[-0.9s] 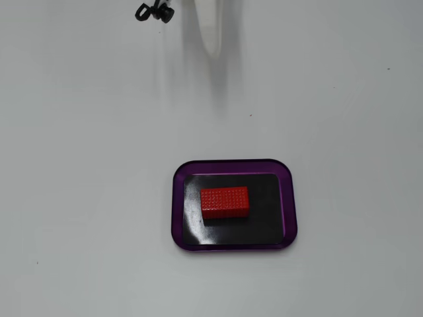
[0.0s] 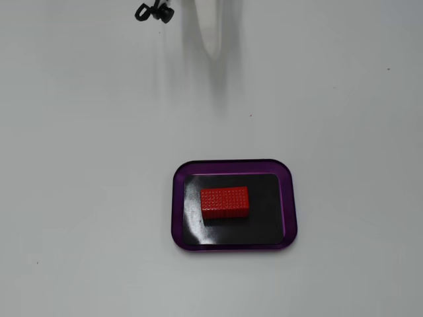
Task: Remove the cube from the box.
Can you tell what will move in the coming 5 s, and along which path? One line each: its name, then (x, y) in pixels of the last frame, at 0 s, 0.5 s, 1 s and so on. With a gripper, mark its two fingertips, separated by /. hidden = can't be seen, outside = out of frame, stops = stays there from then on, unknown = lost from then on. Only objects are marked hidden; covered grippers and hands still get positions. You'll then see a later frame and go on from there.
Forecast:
red block: (225, 203) (225, 203) (225, 203) (225, 203) (225, 203) (225, 203) (225, 203) (224, 181) (221, 125) (218, 94) (216, 102)
white robot gripper: (212, 54)/(215, 58) (219, 90)/(219, 83) (225, 127)/(224, 107) (231, 162)/(228, 133) (235, 192)/(231, 161) (236, 211)/(232, 179) (236, 218)/(233, 186) (236, 204)/(234, 173) (236, 143)/(234, 120) (234, 109)/(232, 91) (229, 115)/(227, 99)

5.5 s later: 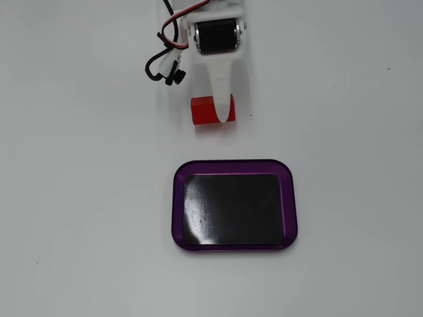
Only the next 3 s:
red block: (213, 110) (216, 129) (217, 133) stops
white robot gripper: (223, 122)/(222, 106) (227, 122)/(224, 105) outside outside (184, 49)/(198, 57) (187, 51)/(198, 57) (190, 53)/(198, 57)

